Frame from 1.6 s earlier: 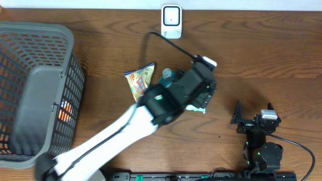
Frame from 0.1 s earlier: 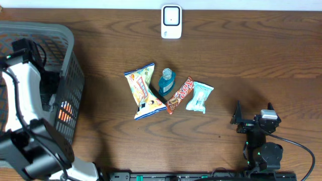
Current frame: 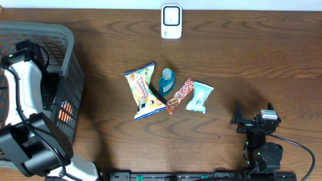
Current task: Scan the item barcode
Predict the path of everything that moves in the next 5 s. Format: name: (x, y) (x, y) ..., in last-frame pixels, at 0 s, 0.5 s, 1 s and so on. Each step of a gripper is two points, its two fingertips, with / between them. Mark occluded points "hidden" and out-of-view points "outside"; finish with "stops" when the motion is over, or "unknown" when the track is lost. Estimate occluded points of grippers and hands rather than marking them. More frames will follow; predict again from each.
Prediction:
small orange packet: (65, 112) hidden hidden hidden hidden (75, 59) (171, 61) (208, 89) (215, 84) (220, 88) (224, 92)
robot's left gripper: (55, 111)/(63, 90) (65, 116)/(71, 98) (71, 117)/(73, 110) (63, 114)/(63, 113) (43, 97)/(43, 96) (88, 62)/(88, 61) (178, 80)/(179, 80) (198, 105)/(199, 105) (211, 96)/(212, 96) (216, 102)/(220, 102) (202, 108)/(207, 109)

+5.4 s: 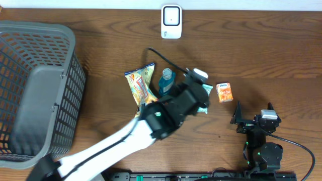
robot's left gripper: (188, 86)/(195, 89) (121, 9)/(137, 11) (90, 8)/(109, 12) (66, 42)/(91, 45) (46, 85)/(72, 88) (50, 143)/(77, 151) (19, 153)/(75, 163) (34, 146)/(79, 148) (46, 108)/(85, 110) (71, 93)/(100, 93) (79, 96)/(104, 95)
robot's right gripper: (239, 101)/(267, 103) (239, 101)/(267, 103) (239, 101)/(267, 103) (239, 101)/(267, 103) (238, 101)/(266, 103) (223, 104)/(240, 103) (214, 111)/(227, 106) (233, 100)/(248, 104) (243, 98)/(257, 109) (237, 99)/(241, 109) (230, 107)/(233, 120)

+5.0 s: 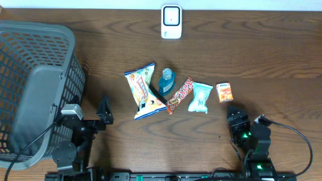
small orange packet: (224, 92) (224, 92) (224, 92) (223, 90) (220, 86) (220, 88) (224, 96) (222, 102) (205, 115) (198, 118) (199, 115)
light teal wipes packet: (201, 98) (201, 98) (201, 98) (201, 98) (201, 98) (200, 99) (196, 101) stops
robot's left gripper: (79, 96)/(104, 95) (88, 89)/(115, 97) (90, 89)/(115, 92) (91, 89)/(115, 92) (96, 88)/(120, 94) (100, 88)/(124, 98) (105, 88)/(130, 109) (114, 103)/(136, 126) (119, 110)/(137, 124) (97, 120)/(118, 116) (85, 128)/(106, 119)
robot's right gripper: (230, 107)/(233, 120) (227, 99)/(231, 116) (226, 99)/(230, 115) (228, 98)/(231, 114) (223, 86)/(226, 99) (220, 93)/(220, 93) (225, 106)/(225, 106) (225, 107)/(225, 107) (205, 124)/(205, 124) (203, 126)/(203, 126) (203, 122)/(203, 122)

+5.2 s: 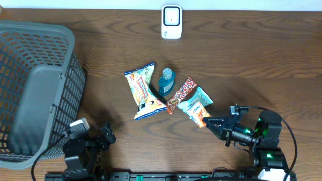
small orange packet: (200, 114) (206, 104) (216, 77) (197, 52) (182, 13) (177, 8) hidden hidden hidden hidden hidden
robot's right gripper: (204, 120)/(204, 120) (209, 111)/(209, 111) (226, 80)/(226, 80) (195, 54)/(195, 54) (188, 16)/(188, 16) (181, 10)/(181, 10) (181, 10)/(181, 10) outside outside outside (313, 29)/outside

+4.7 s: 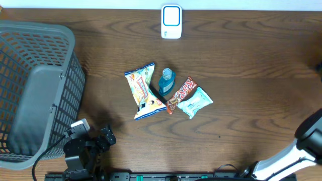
light teal wipes packet: (195, 103) (195, 103) (195, 103) (195, 103) (195, 103) (194, 102) (198, 94) (200, 94) (201, 94) stops
robot's right gripper: outside (287, 23)/(298, 44) (224, 64)/(239, 80) (206, 95)/(224, 108) (195, 99)/(203, 106) (198, 105)/(198, 105) (200, 99)/(200, 99) (200, 82)/(200, 82) (197, 86)/(197, 86) (205, 96)/(205, 96) (207, 91)/(216, 91)

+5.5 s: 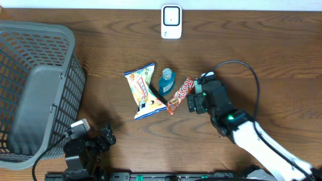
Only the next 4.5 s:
light teal wipes packet: (202, 94) (201, 96) (201, 97) (203, 98) (205, 98) (207, 97) (209, 94) (213, 92) (198, 97) (181, 102)
robot's right gripper: (189, 95)/(213, 89) (184, 96)/(207, 91) (193, 98)/(205, 95) (189, 96)/(190, 96) (204, 107)/(204, 107) (189, 95)/(213, 87) (200, 103)/(212, 94) (212, 99)/(212, 99) (195, 101)/(195, 101) (179, 106)/(179, 106)

